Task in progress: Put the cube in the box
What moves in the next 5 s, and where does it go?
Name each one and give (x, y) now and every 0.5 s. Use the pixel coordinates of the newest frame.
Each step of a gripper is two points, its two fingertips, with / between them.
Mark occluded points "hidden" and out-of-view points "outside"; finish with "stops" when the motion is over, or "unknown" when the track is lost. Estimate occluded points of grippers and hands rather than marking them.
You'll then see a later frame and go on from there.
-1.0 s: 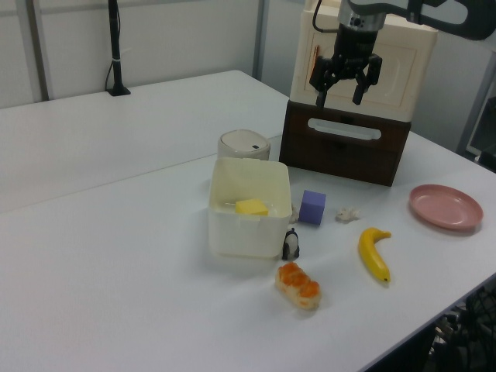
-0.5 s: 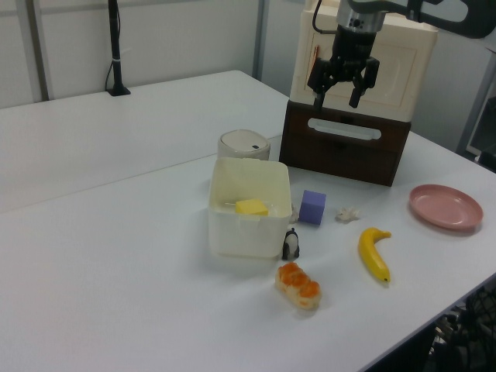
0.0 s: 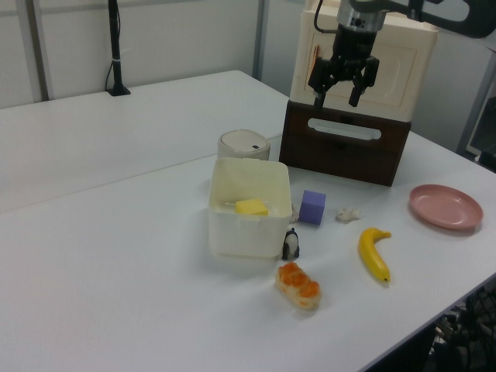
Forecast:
purple cube: (312, 208) (312, 208) (312, 208) (312, 208) (312, 208) (312, 208) (312, 208) (312, 208) (312, 205) (313, 180) (306, 149)
gripper: (351, 105)/(319, 108) (334, 116)/(318, 129) (324, 132)/(323, 152) (318, 156)/(319, 177) (314, 173)/(316, 193) (306, 178)/(305, 198) (308, 184)/(307, 204) (306, 192)/(306, 212) (305, 196)/(305, 209) (309, 169)/(307, 181) (306, 135)/(297, 144)

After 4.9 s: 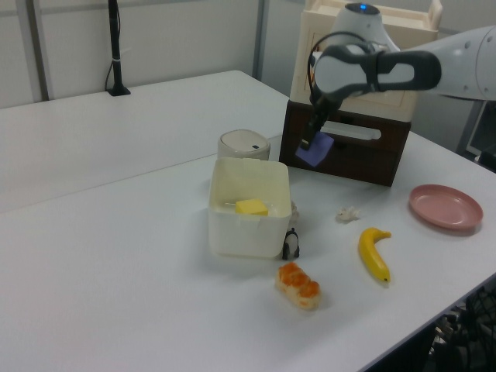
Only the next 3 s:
purple cube: (315, 148) (276, 152) hidden hidden hidden hidden hidden
gripper: (312, 137)/(304, 147) (279, 142)/(263, 147) (279, 146)/(250, 152) (288, 147)/(258, 153) (335, 112)/(303, 116) (354, 100)/(321, 103) (356, 99)/(323, 102)

